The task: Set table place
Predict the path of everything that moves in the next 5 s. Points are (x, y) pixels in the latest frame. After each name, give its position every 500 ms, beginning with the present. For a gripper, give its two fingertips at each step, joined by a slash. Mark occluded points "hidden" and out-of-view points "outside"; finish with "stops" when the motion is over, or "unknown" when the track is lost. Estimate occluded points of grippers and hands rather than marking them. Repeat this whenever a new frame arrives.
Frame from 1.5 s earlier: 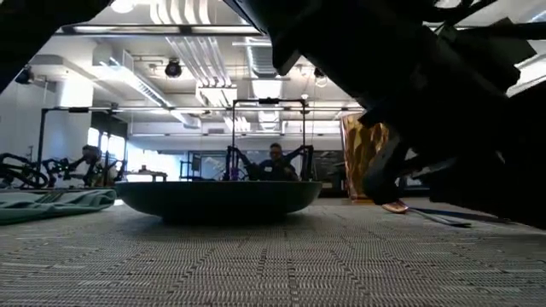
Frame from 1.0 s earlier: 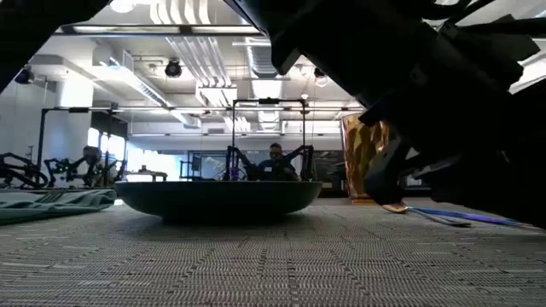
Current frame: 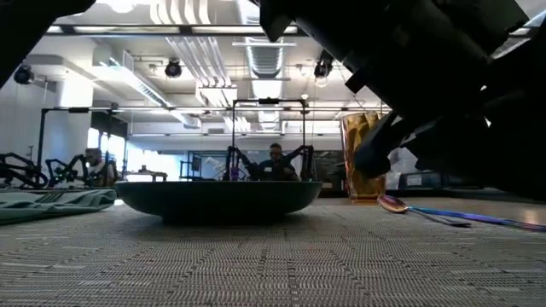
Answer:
iridescent table knife: (486, 218) (486, 218) (486, 218) (486, 218) (486, 218) (486, 220) (491, 222) (493, 223) (493, 223) (496, 223) (502, 223)
iridescent spoon: (420, 211) (420, 211) (420, 211) (420, 211) (420, 211) (416, 212) (413, 213) (411, 213) (411, 213) (417, 214) (431, 215)

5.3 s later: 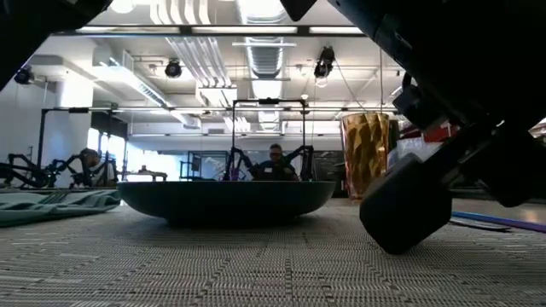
iridescent table knife: (505, 223) (507, 222) (504, 222) (508, 216) (515, 209) (519, 206) hidden hidden hidden hidden hidden

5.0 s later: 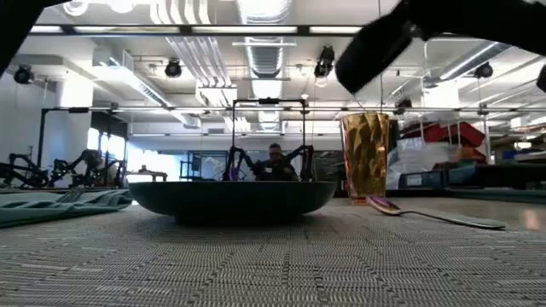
iridescent table knife: hidden (510, 46) (493, 85) (471, 112) (449, 139) (425, 170) (414, 201) (416, 211) (417, 221) (410, 221) (424, 227)
left gripper: outside outside outside outside outside (70, 112)/(50, 123) (47, 195)/(16, 195) (45, 207)/(12, 208) (42, 219)/(8, 222) (42, 223)/(9, 226) (43, 223)/(10, 226)
right gripper: (537, 81)/(543, 87) (514, 72)/(522, 73) (527, 89)/(532, 99) (476, 114)/(483, 123) (425, 139)/(434, 148) (381, 168)/(392, 176) (370, 195)/(384, 205) (365, 196)/(386, 214) (360, 198)/(389, 223) (365, 200)/(390, 217) (416, 180)/(432, 187)

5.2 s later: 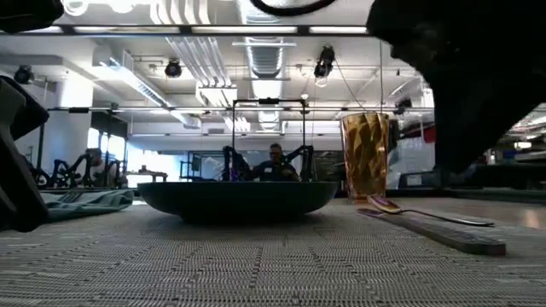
iridescent spoon: (425, 211) (425, 211) (438, 215) (455, 218) (455, 218) (452, 217) stops
amber faceted tumbler: (365, 157) (365, 157) (365, 157) (365, 157) (365, 157) (365, 157) (365, 157) (365, 157) (365, 157) (365, 158) (384, 156)
left gripper: (43, 223)/(10, 226) (44, 221)/(12, 225) (44, 221)/(12, 225) (45, 220)/(15, 224) (45, 220)/(15, 224) (45, 220)/(16, 224) (45, 220)/(18, 224) (53, 215)/(28, 222) (75, 207)/(51, 217) (101, 205)/(75, 217) (109, 205)/(83, 217)
right gripper: (445, 169)/(457, 171) (457, 207)/(466, 209) (479, 223)/(489, 226) (489, 226)/(502, 230) (421, 181)/(429, 183) (420, 199)/(427, 202) (414, 178)/(422, 179) (390, 113)/(397, 114) (363, 101)/(369, 102) (365, 127)/(369, 124) (383, 129)/(387, 125)

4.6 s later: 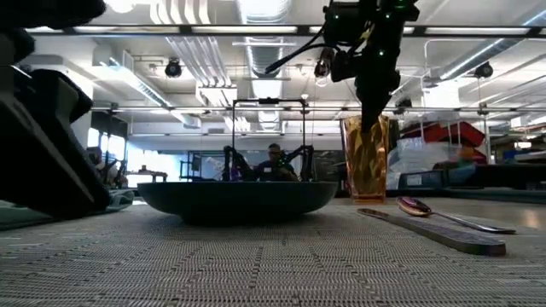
amber faceted tumbler: (365, 159) (388, 156) (412, 153) (417, 154) stops
left gripper: (107, 205)/(80, 217) (110, 205)/(84, 217) (114, 205)/(88, 217) (114, 205)/(89, 217) (106, 187)/(83, 198) (86, 144)/(70, 150) (76, 102)/(67, 104) (108, 64)/(103, 68) (122, 34)/(120, 40) (113, 29)/(111, 35) (108, 38)/(106, 44)
right gripper: (365, 132)/(369, 128) (388, 128)/(392, 124) (411, 124)/(414, 119) (412, 116)/(416, 113) (429, 115)/(435, 114) (481, 124)/(488, 125) (522, 131)/(531, 134) outside outside (434, 40)/(436, 45) (438, 49)/(440, 54)

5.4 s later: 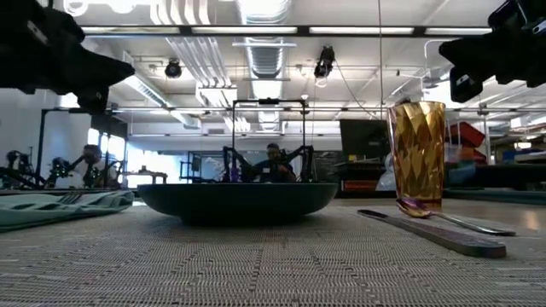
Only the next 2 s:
left gripper: (134, 68)/(132, 73) (139, 76)/(137, 81) (142, 86)/(140, 91) (144, 102)/(142, 107) (145, 116)/(142, 121)
right gripper: (438, 48)/(440, 53) (438, 54)/(440, 59) (438, 66)/(440, 71) stops

